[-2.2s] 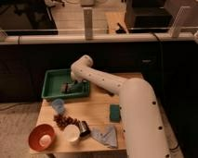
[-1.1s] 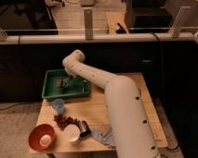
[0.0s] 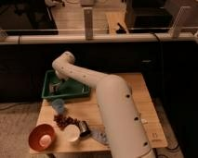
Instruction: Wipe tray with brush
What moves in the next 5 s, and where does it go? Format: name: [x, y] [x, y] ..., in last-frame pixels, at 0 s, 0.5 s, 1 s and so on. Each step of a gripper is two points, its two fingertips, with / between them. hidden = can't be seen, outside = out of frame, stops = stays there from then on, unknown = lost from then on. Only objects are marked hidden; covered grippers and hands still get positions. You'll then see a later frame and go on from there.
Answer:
dish brush with grey handle: [56, 86] [61, 88] [67, 89] [72, 89] [72, 85] [68, 82] [62, 80] [58, 82] [58, 86] [61, 89] [66, 89]
robot's right gripper: [61, 78]/[60, 78] [64, 81]/[63, 81] [71, 83]/[70, 82] [76, 82]/[75, 82] [78, 79]/[77, 78] [73, 74]/[72, 73] [68, 71]/[67, 71] [63, 74]/[62, 74] [62, 79]/[61, 78] [65, 82]/[64, 82] [71, 83]/[70, 82]

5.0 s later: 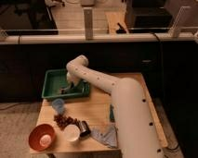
dish brush with grey handle: [66, 89] [66, 86] [67, 83] [66, 80] [60, 79] [57, 83] [59, 86] [65, 88] [68, 87] [69, 85] [69, 85]
robot's right gripper: [71, 83]/[70, 82] [75, 82]/[74, 81] [76, 77]/[75, 77] [72, 74]/[71, 73] [66, 72]/[65, 72] [61, 75]/[60, 74] [65, 79]/[63, 78] [71, 81]/[70, 81] [74, 81]/[73, 81] [75, 78]/[74, 78] [75, 78]/[74, 78]

